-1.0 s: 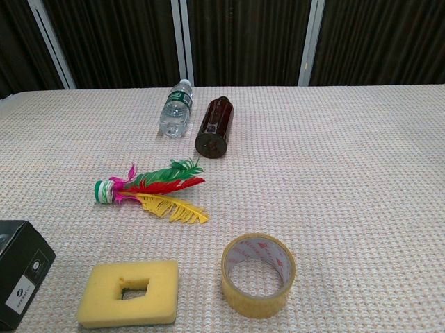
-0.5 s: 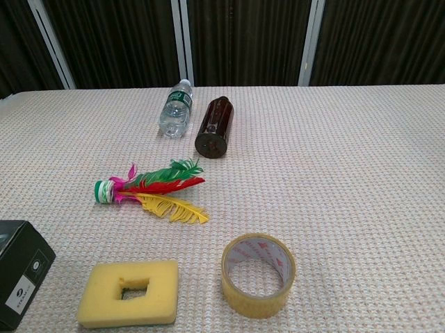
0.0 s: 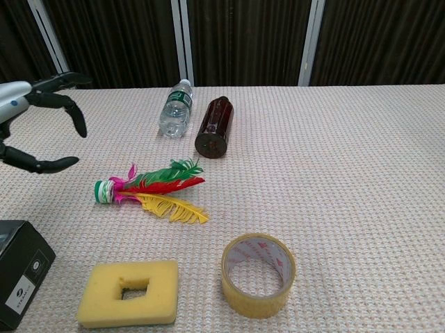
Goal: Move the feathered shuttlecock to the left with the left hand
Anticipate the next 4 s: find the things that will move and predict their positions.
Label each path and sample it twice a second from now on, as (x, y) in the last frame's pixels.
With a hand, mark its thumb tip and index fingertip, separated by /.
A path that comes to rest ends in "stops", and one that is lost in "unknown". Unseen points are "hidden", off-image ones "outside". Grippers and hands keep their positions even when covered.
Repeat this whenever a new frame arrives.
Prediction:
colorful feathered shuttlecock: (152, 191) (152, 191) (152, 191) (152, 191) (152, 189) (112, 163) (37, 186) (8, 208) (4, 209)
left robot hand: (78, 160)/(84, 136) (151, 169)/(157, 150) (171, 185)/(179, 164) (181, 198)/(189, 178) (184, 185)/(185, 178) (112, 151)/(115, 145) outside outside outside

